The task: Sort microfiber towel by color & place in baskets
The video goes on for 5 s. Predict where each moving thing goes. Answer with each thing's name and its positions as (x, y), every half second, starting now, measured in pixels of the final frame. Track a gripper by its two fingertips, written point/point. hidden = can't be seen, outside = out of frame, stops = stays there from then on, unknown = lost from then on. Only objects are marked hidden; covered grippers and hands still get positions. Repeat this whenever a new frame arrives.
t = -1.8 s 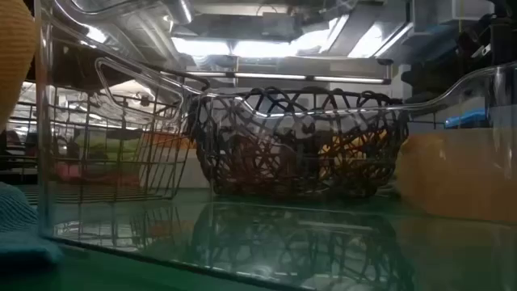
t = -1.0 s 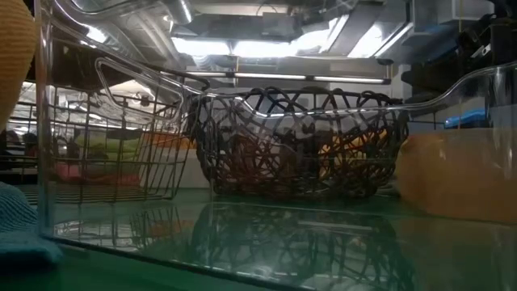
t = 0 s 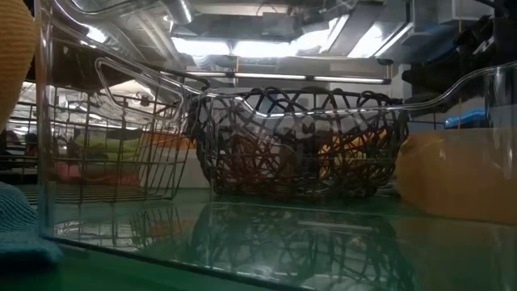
light orange microfiber towel: (352, 152) (352, 152) (352, 152) (352, 152) (352, 152) (352, 152) (352, 152) (348, 126) (344, 100) (340, 74) (319, 72)
right gripper: (402, 76)/(412, 91) (394, 71)/(404, 85) (385, 66)/(397, 80) (379, 67)/(393, 81) (386, 97)/(403, 108) (385, 123)/(404, 129) (375, 137)/(393, 144) (366, 92)/(381, 97) (358, 46)/(370, 50) (349, 0)/(359, 3) outside

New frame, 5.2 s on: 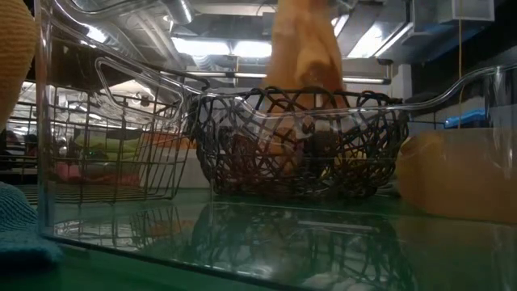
light orange microfiber towel: (303, 79) (296, 112) (285, 129) (275, 147) (268, 158) stops
dark orange microfiber towel: (178, 145) (178, 145) (178, 145) (178, 145) (178, 145) (178, 145) (178, 145) (178, 145) (178, 145) (178, 145) (188, 128)
left gripper: (133, 79)/(125, 71) (133, 79)/(125, 71) (136, 76)/(128, 68) (139, 73)/(131, 65) (142, 65)/(137, 57) (144, 48)/(146, 40) (151, 58)/(159, 49) (145, 105)/(171, 107) (153, 131)/(181, 129) (163, 139)/(176, 137) (176, 101)/(184, 98)
right gripper: outside (292, 6)/(305, 10) (288, 27)/(296, 36) (284, 48)/(287, 62) (282, 59)/(282, 78) (282, 58)/(282, 79) (295, 53)/(311, 50) (329, 56)/(328, 37) (333, 56)/(333, 39) stops

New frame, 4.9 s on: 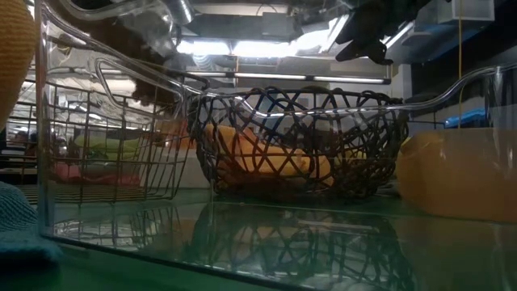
dark orange microfiber towel: (183, 137) (209, 91) (218, 63) (222, 61) (269, 55) (270, 102) (279, 133) stops
yellow microfiber towel: (422, 157) (422, 157) (422, 157) (422, 157) (422, 157) (422, 157) (422, 157) (422, 157) (418, 153) (401, 133) (383, 113)
left gripper: (168, 120)/(176, 117) (210, 24)/(218, 21) outside outside outside outside (283, 97)/(296, 90) (281, 97)/(297, 90) (271, 95)/(301, 89) (262, 75)/(301, 72) (253, 56)/(302, 55)
right gripper: (335, 59)/(335, 42) (335, 59)/(335, 42) (339, 70)/(336, 57) (365, 89)/(359, 78) (383, 99)/(376, 90) (387, 103)/(380, 95) (409, 125)/(395, 121) (421, 146)/(406, 145) (413, 142)/(404, 140) (388, 102)/(382, 99) (362, 62)/(360, 57)

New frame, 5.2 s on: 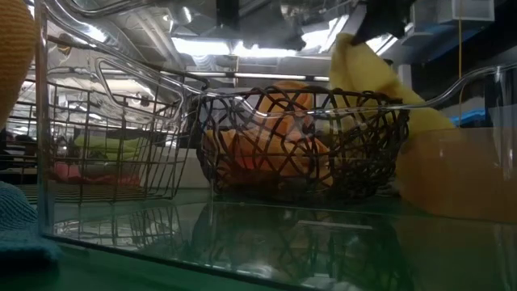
yellow microfiber towel: (376, 105) (352, 91) (346, 86) (325, 81) (313, 74) (279, 63) (251, 73) (223, 83) (200, 93) (197, 106) (194, 119)
left gripper: (249, 49)/(302, 49) (233, 15)/(287, 6) (236, 16)/(301, 10) (302, 19)/(316, 12) (301, 20)/(309, 14) outside outside outside (214, 66)/(221, 65) (210, 82)/(218, 81) (205, 99)/(214, 98)
right gripper: (352, 46)/(351, 40) (336, 20)/(334, 15) (328, 12)/(326, 7) (333, 0)/(330, 0) (326, 5)/(323, 0) (305, 23)/(302, 6) (312, 27)/(314, 11) (319, 32)/(325, 16) (325, 36)/(334, 20) (327, 38)/(331, 22) (328, 40)/(328, 25)

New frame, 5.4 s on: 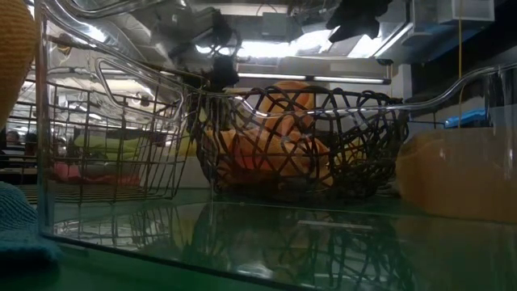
yellow microfiber towel: (192, 129) (191, 134) (191, 134) (192, 131) (192, 131) (192, 135) (192, 140) stops
left gripper: (202, 112)/(212, 112) (195, 123)/(208, 123) (195, 121)/(208, 121) (197, 104)/(210, 99) (197, 101)/(209, 96) (195, 113)/(209, 111) (193, 126)/(211, 124) (189, 117)/(211, 116) (184, 95)/(209, 93) (183, 89)/(208, 88) (187, 90)/(211, 86)
right gripper: (330, 42)/(326, 27) (332, 46)/(329, 32) (333, 49)/(330, 35) (335, 50)/(331, 36) (336, 50)/(332, 38) (336, 50)/(333, 38) (336, 50)/(333, 38) (339, 52)/(335, 41) (346, 58)/(341, 48) (368, 98)/(353, 93) (377, 134)/(357, 130)

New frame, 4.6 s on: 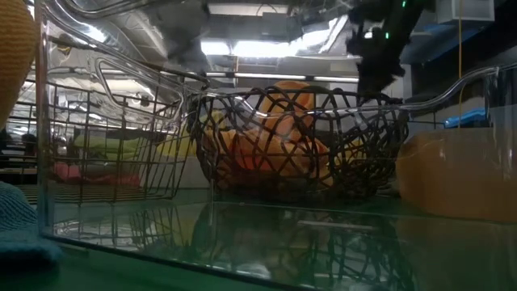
pale yellow microfiber towel: (351, 162) (351, 162) (351, 160) (351, 159) (344, 143) (330, 112) (305, 75) (282, 43) (266, 20) (267, 18) (263, 31)
left gripper: (183, 89)/(208, 87) (187, 90)/(211, 86) (189, 88)/(214, 83) (191, 85)/(217, 81) (195, 77)/(226, 73) (202, 62)/(238, 58) (212, 40)/(245, 31) (222, 27)/(255, 16) (226, 19)/(258, 8) (228, 19)/(259, 8) (233, 16)/(260, 5)
right gripper: (372, 105)/(355, 100) (378, 138)/(357, 135) (372, 139)/(356, 137) (366, 138)/(356, 136) (353, 113)/(345, 113) (333, 68)/(326, 71) (315, 28)/(308, 30) outside outside outside outside

